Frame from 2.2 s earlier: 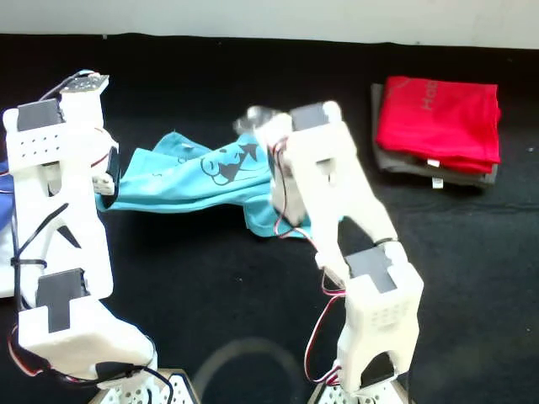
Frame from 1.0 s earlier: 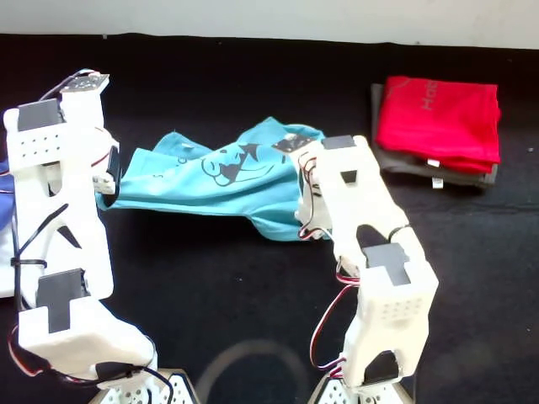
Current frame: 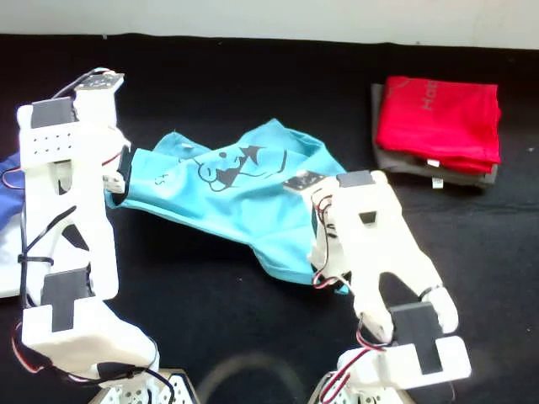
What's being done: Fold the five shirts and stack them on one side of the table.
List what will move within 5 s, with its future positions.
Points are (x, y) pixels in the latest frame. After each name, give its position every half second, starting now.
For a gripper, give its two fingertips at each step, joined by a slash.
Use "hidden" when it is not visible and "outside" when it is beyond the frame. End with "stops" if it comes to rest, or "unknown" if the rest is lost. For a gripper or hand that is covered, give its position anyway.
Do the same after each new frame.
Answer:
turquoise printed shirt: (241, 193) (242, 194) (243, 194) (244, 193) (244, 191) (245, 187) (250, 173) (285, 164) (297, 199) (293, 234) (277, 264)
left gripper: (117, 205)/(111, 203) (121, 204)/(115, 202) (125, 203)/(120, 201) (125, 203)/(120, 201) (125, 203)/(120, 201) (126, 193)/(120, 192) (127, 146)/(120, 146) (116, 128)/(108, 127) (112, 135)/(102, 135) (70, 164)/(54, 165) (70, 176)/(52, 176)
right gripper: (334, 285)/(342, 283) (329, 288)/(336, 285) (323, 291)/(331, 287) (335, 270)/(343, 267) (347, 249)/(354, 246) (362, 215)/(369, 213) (388, 131)/(397, 128) (440, 113)/(455, 110) (485, 137)/(512, 131) (516, 219)/(535, 219) (500, 228)/(515, 230)

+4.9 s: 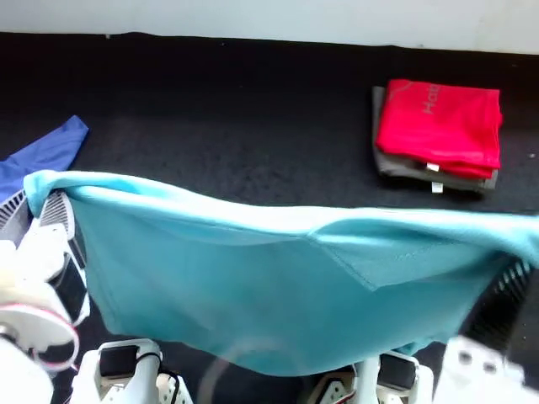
turquoise printed shirt: (280, 274) (264, 224) (262, 222) (259, 221) (257, 219) (254, 228) (251, 237) stops
left gripper: (56, 187)/(35, 187) (127, 133)/(119, 132) (133, 133)/(125, 132) (138, 132)/(131, 132) (144, 132)/(137, 131) (136, 183)/(130, 181) (128, 233)/(122, 231) (132, 247)/(119, 241) (138, 253)/(117, 242) (137, 241)/(110, 229) (137, 198)/(118, 190)
right gripper: (523, 255)/(537, 258) (410, 119)/(421, 117) (392, 126)/(402, 124) (374, 133)/(383, 131) (355, 141)/(364, 138) (355, 184)/(364, 181) (355, 227)/(365, 225) (358, 252)/(367, 250) (361, 274)/(370, 270) (360, 277)/(374, 272) (347, 233)/(367, 228)

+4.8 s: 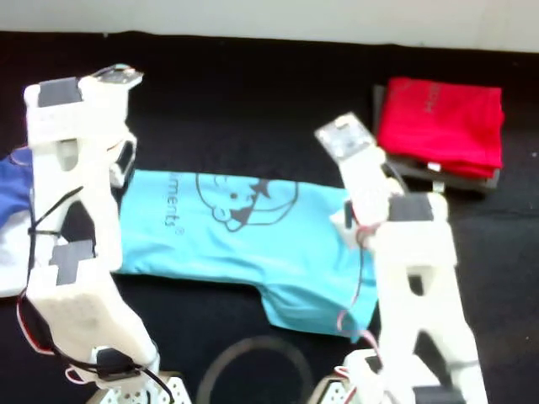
turquoise printed shirt: (250, 242) (250, 240) (248, 190) stops
left gripper: (120, 195)/(94, 185) (162, 202)/(154, 198) (156, 167)/(149, 165) (143, 190)/(136, 188) (131, 213)/(124, 211) (125, 220)/(118, 217) stops
right gripper: (350, 237)/(379, 229) (341, 228)/(349, 226) (330, 172)/(339, 169) (318, 162)/(327, 159) (306, 152)/(316, 149) (276, 190)/(293, 184) (278, 237)/(296, 229) (277, 253)/(295, 243) (271, 241)/(291, 232) (273, 246)/(291, 237) (276, 255)/(293, 248)

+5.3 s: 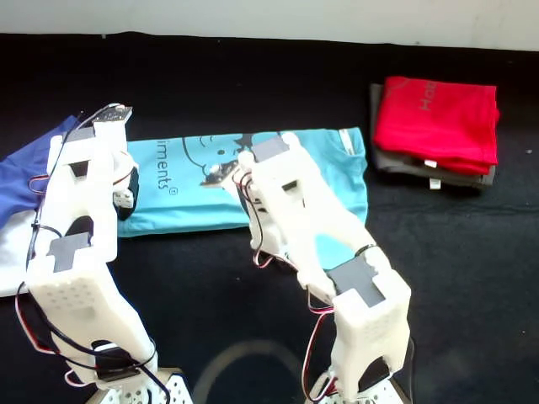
turquoise printed shirt: (248, 190) (248, 190) (245, 185) (241, 178) (238, 174) (239, 175) (239, 175) (239, 175) (239, 175) (229, 175) (216, 175)
left gripper: (125, 220)/(118, 217) (125, 220)/(118, 217) (125, 219)/(118, 216) (125, 217)/(118, 216) (125, 216)/(118, 215) (125, 217)/(118, 215) (125, 216)/(118, 215) (129, 211)/(115, 211) (139, 198)/(109, 201) (135, 188)/(108, 190) (126, 179)/(108, 180)
right gripper: (279, 261)/(294, 254) (295, 264)/(304, 260) (303, 228)/(310, 224) (309, 182)/(316, 178) (302, 145)/(312, 142) (310, 139)/(329, 136) (345, 160)/(362, 158) (360, 156)/(379, 154) (376, 159)/(392, 156) (382, 188)/(396, 186) (386, 223)/(398, 222)

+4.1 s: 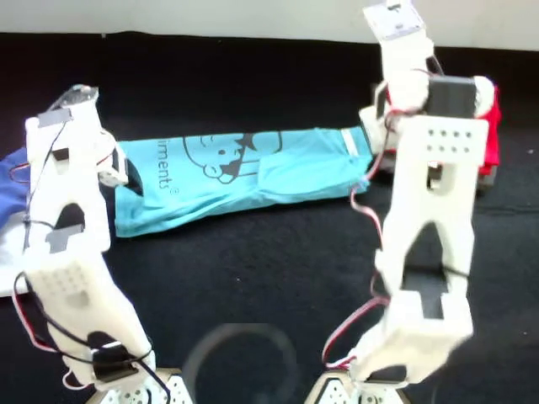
turquoise printed shirt: (239, 175) (226, 175) (213, 175) (200, 175) (219, 172) (237, 168) (255, 165) (256, 162) (256, 165) (256, 167) (251, 170)
left gripper: (141, 195)/(108, 199) (133, 186)/(108, 188) (124, 177)/(108, 178) (115, 168)/(108, 167) (170, 159)/(162, 158) (224, 149)/(217, 148) (279, 140)/(271, 138) (301, 185)/(294, 183) (267, 188)/(260, 185) (233, 190)/(227, 188) (226, 185)/(219, 182)
right gripper: (379, 159)/(395, 157) (383, 195)/(397, 193) (386, 230)/(398, 229) (390, 266)/(400, 266) (390, 269)/(400, 269) (389, 273)/(399, 273) stops

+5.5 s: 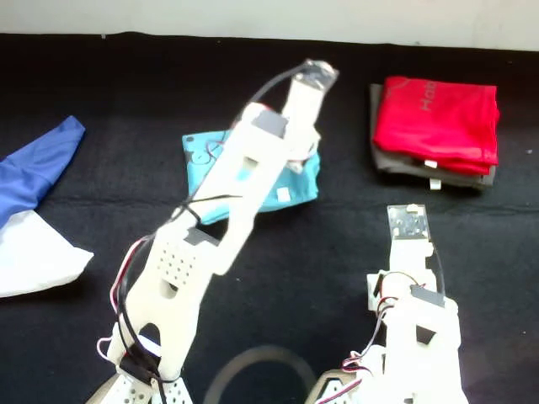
turquoise printed shirt: (251, 170) (251, 169) (252, 168) (252, 168) (252, 168) (252, 168) (252, 168) (275, 159) (330, 141) (385, 122) (419, 111)
left gripper: (294, 170)/(287, 167) (297, 166)/(291, 164) (301, 162)/(294, 160) (217, 181)/(210, 179) (132, 221)/(125, 221) (137, 236)/(130, 236) stops
right gripper: (389, 276)/(399, 276) (389, 276)/(399, 276) (389, 276)/(399, 276) (363, 230)/(377, 229) (329, 175)/(349, 173) (296, 145)/(315, 142) (283, 140)/(297, 138) (309, 138)/(318, 136) (369, 120)/(377, 119) (428, 102)/(436, 103) (464, 91)/(472, 93)

